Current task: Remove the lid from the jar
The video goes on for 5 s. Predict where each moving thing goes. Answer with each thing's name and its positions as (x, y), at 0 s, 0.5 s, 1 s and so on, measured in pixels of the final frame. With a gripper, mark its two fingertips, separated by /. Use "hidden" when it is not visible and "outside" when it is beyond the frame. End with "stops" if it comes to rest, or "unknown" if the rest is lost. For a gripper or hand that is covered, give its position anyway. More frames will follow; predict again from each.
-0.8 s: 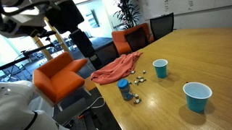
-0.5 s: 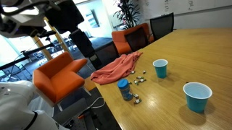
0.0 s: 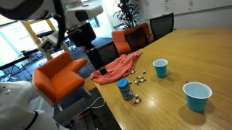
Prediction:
blue jar lid: (123, 84) (123, 84) (123, 84) (123, 84) (123, 84) (123, 84) (123, 84) (123, 84) (123, 82) (122, 80) (122, 77)
gripper: (106, 73)/(100, 64) (116, 74)/(110, 67) (121, 76)/(115, 70) (123, 81)/(117, 75) (124, 83)/(118, 77) (125, 84)/(118, 79) (126, 84)/(119, 79) (126, 85)/(119, 80) (126, 85)/(120, 81) (126, 85)/(120, 81) (125, 79)/(120, 74)

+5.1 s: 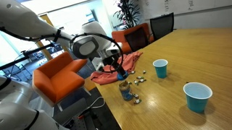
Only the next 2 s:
blue jar lid: (123, 76) (133, 76) (145, 91) (149, 100) (153, 110)
gripper: (125, 77)/(120, 73) (136, 79)/(131, 72) (147, 96)/(143, 86) (153, 110)/(149, 98) (157, 114)/(152, 100)

